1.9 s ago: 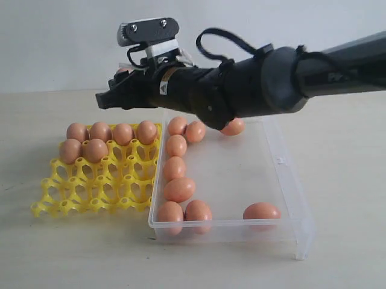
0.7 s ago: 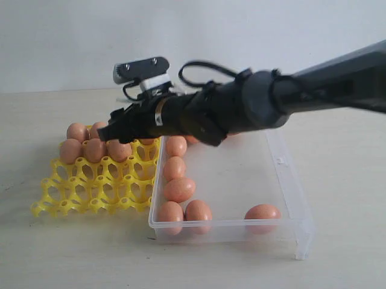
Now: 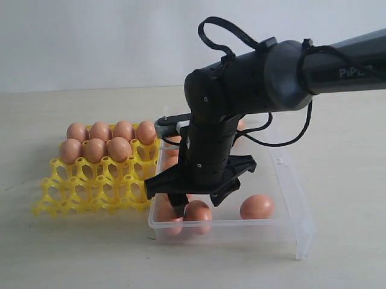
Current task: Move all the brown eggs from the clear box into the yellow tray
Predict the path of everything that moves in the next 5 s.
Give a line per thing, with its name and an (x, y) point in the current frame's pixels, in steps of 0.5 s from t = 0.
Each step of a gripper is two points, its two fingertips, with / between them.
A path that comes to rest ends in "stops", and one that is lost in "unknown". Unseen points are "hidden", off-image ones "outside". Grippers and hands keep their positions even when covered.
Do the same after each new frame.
brown egg: (198, 215) (209, 216) (153, 131) (134, 117) (140, 128) (144, 140) (145, 149) stops
brown egg: (258, 208) (258, 208) (261, 213) (262, 215) (262, 215) (262, 215) (262, 214) (258, 208) stops
robot's right gripper: (176, 211)/(212, 201) (192, 222)/(218, 212) (149, 130)/(174, 121) (118, 134)/(141, 123) (129, 133)/(150, 122) (128, 134)/(150, 122) (128, 126)/(154, 112) (212, 167)/(244, 150) (229, 194)/(265, 185) (249, 203)/(267, 175) (257, 215)/(272, 185)

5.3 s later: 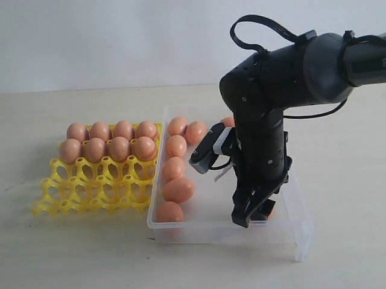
brown egg: (260, 211) (263, 213) hidden hidden (60, 119) (51, 133) (52, 153) (57, 154) (62, 162) (63, 169) (63, 169)
robot's right gripper: (258, 222)/(272, 191) (259, 228)/(268, 203) (189, 139)/(209, 121) (113, 100)/(137, 89) (41, 138)/(66, 125) (37, 142)/(61, 130) (40, 165)/(63, 151) (43, 164)/(66, 150) (45, 159)/(74, 144) (149, 131)/(178, 110) (191, 194)/(192, 162)

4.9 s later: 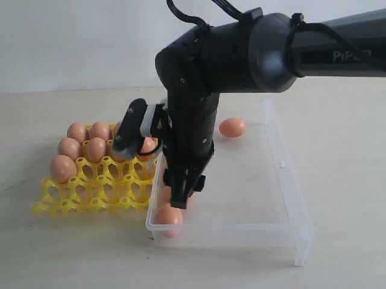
brown egg: (179, 191) (179, 192) (179, 193) (164, 167) (123, 118) (85, 131) hidden hidden (89, 169) stops
robot's right gripper: (183, 193)/(190, 161) (184, 192)/(177, 160) (182, 208)/(177, 182) (181, 194)/(177, 168) (116, 129)/(137, 110) (67, 144)/(91, 130) (74, 156)/(97, 143) (72, 159)/(102, 143) (123, 136)/(156, 120) (154, 204)/(186, 188) (156, 224)/(186, 207)

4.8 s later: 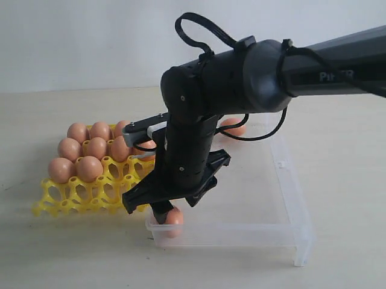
brown egg: (169, 220) (172, 217) (107, 125) (100, 147) (104, 151) (115, 167) stops
brown egg: hidden hidden (173, 172) (173, 172) (173, 172) (173, 172) (173, 172) (173, 172) (177, 165) (146, 138) (137, 132)
robot's right gripper: (157, 219)/(188, 203) (158, 227)/(182, 212) (101, 138)/(124, 123) (101, 160)/(121, 142) (102, 171)/(129, 147) (145, 136)/(180, 133) (162, 154)/(193, 157) (162, 163)/(190, 166) (165, 167)/(189, 168) (127, 140)/(149, 128) (126, 151)/(147, 137)

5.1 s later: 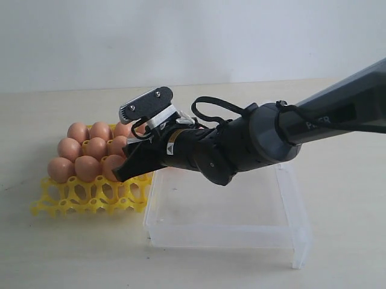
brown egg: (136, 132) (135, 141) (139, 160) (141, 168) (141, 168) (141, 168) (141, 168) (141, 168) (141, 168) hidden hidden
brown egg: hidden (197, 133) (197, 133) (197, 133) (197, 133) (197, 133) (193, 128) (152, 107) (64, 133) (46, 153) (50, 165)
robot's right gripper: (126, 151)/(147, 138) (122, 164)/(152, 145) (142, 123)/(175, 115) (183, 134)/(211, 144) (186, 115)/(211, 128) (186, 121)/(210, 132) (192, 129)/(213, 136) (138, 94)/(162, 87) (43, 150)/(70, 131) (32, 168)/(59, 151) (35, 186)/(61, 168)

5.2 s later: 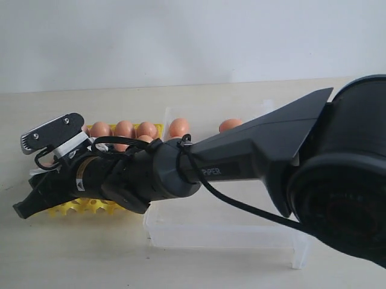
brown egg: (51, 170) (52, 178) (52, 191) stops
brown egg: hidden hidden (176, 149) (176, 149) (178, 149) (183, 146) (168, 142) (122, 151) (75, 159) (79, 166) (80, 168)
robot's right gripper: (33, 184)/(60, 168) (40, 175)/(72, 155) (193, 121)/(223, 117) (172, 137)/(198, 142) (167, 135)/(192, 140) (170, 148)/(193, 150) (149, 115)/(172, 107) (69, 153)/(92, 133) (61, 174)/(85, 154) (64, 183)/(89, 163) (69, 173)/(99, 150)

